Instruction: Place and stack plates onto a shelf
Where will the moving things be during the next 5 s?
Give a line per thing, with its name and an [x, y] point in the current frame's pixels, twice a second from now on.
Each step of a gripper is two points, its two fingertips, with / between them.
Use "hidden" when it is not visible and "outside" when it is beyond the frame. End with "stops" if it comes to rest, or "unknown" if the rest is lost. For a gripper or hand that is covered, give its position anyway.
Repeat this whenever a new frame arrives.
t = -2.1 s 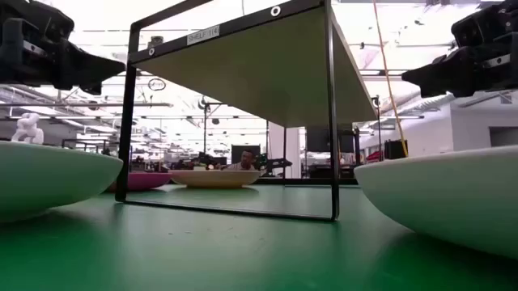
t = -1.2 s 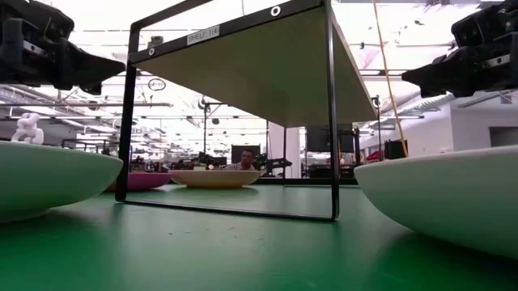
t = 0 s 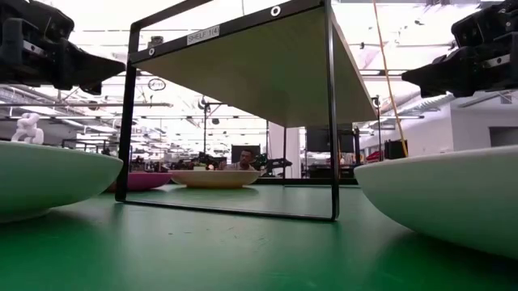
robot's left gripper: [124, 66]/[124, 66] [124, 66]/[124, 66] [124, 66]/[124, 66] [124, 66]/[124, 66] [124, 66]/[124, 66] [124, 63]/[124, 63] [124, 64]/[124, 64] [124, 43]/[124, 43] outside outside [146, 16]/[146, 16]
robot's right gripper: [406, 79]/[406, 79] [406, 79]/[406, 79] [406, 79]/[406, 79] [406, 49]/[406, 49] outside outside outside [393, 9]/[393, 9] [409, 58]/[409, 58] [430, 104]/[430, 104] [452, 131]/[451, 131]

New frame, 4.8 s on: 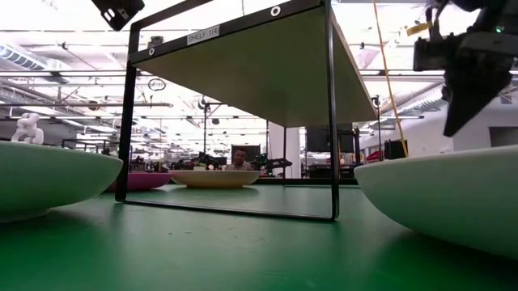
purple plate: hidden hidden hidden hidden hidden hidden hidden hidden hidden [463, 162] [458, 143]
robot's left gripper: [143, 5]/[143, 5] [152, 30]/[152, 30] [154, 36]/[154, 36] [156, 34]/[156, 34] [160, 30]/[160, 30] [165, 22]/[165, 22] stops
robot's right gripper: [446, 127]/[446, 127] [456, 132]/[453, 134] [474, 142]/[470, 142] [506, 169]/[501, 168] outside/[515, 168] outside outside outside outside [505, 155]/[505, 155] [489, 129]/[489, 129]

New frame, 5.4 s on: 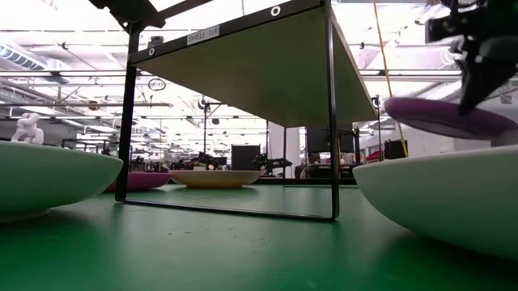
purple plate: [451, 118] [406, 93] [361, 67] hidden hidden hidden [333, 90] [331, 88] stops
robot's left gripper: [165, 22]/[165, 22] [165, 21]/[165, 21] [166, 22]/[166, 22] [165, 22]/[165, 22] [154, 32]/[154, 32] [155, 33]/[155, 33] [155, 33]/[155, 33] [157, 34]/[157, 34] [159, 36]/[159, 36] [144, 51]/[144, 51] [82, 42]/[82, 42]
robot's right gripper: [457, 102]/[457, 102] [435, 65]/[435, 65] [396, 41]/[396, 41] [324, 41]/[324, 41] [320, 60]/[320, 60] [332, 67]/[332, 67] [338, 79]/[338, 79] [337, 79]/[337, 78] [331, 75]/[331, 74] [332, 50]/[331, 50] [339, 16]/[337, 16]

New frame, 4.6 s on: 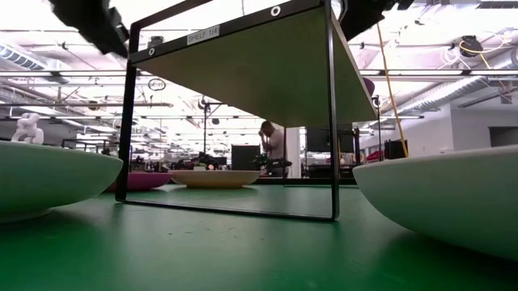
salmon pink plate: hidden hidden hidden hidden hidden hidden hidden hidden hidden [92, 24] [138, 22]
robot's left gripper: [130, 55]/[130, 55] [73, 39]/[73, 39] outside outside outside outside outside outside outside [27, 19]/[25, 19] [114, 6]/[111, 6]
robot's right gripper: [334, 43]/[333, 42] [339, 14]/[336, 13] [344, 3]/[339, 3] [345, 4]/[340, 4] [345, 4]/[340, 4] [345, 4]/[340, 4] [345, 4]/[340, 4] [344, 3]/[340, 3] [345, 4]/[340, 4] outside outside

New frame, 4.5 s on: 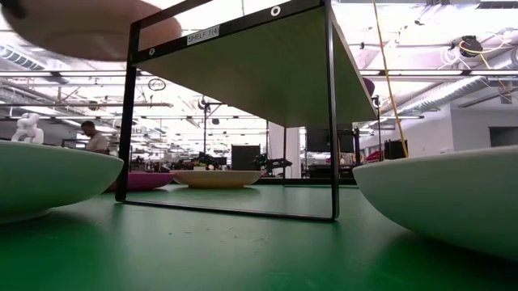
salmon pink plate: [92, 24] [138, 22] [183, 19] [228, 16] [235, 21] [242, 26] [243, 30] [245, 40] stops
robot's left gripper: [27, 19]/[25, 19] [114, 6]/[111, 6] outside outside outside [193, 2]/[189, 1] [194, 2]/[190, 0] outside outside [164, 4]/outside [128, 65]/[123, 62]

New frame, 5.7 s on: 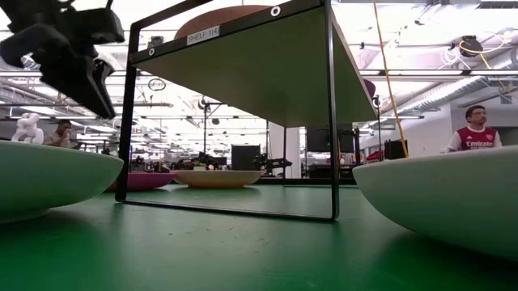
magenta plate: [125, 180] [125, 180] [125, 180] [125, 180] [127, 175] [136, 150] [154, 112] [173, 81] [193, 62] [214, 39] [238, 20]
robot's left gripper: [116, 117]/[111, 117] [104, 152]/[93, 154] [101, 163]/[92, 167] [102, 185]/[93, 194] [108, 185]/[108, 185] [128, 142]/[128, 143] [145, 110]/[145, 111] [163, 76]/[162, 77] [175, 53]/[174, 54] [192, 23]/[191, 23] outside
robot's right gripper: outside outside outside outside outside outside outside outside [400, 0]/[393, 5] [405, 31]/[400, 30] [409, 50]/[407, 48]

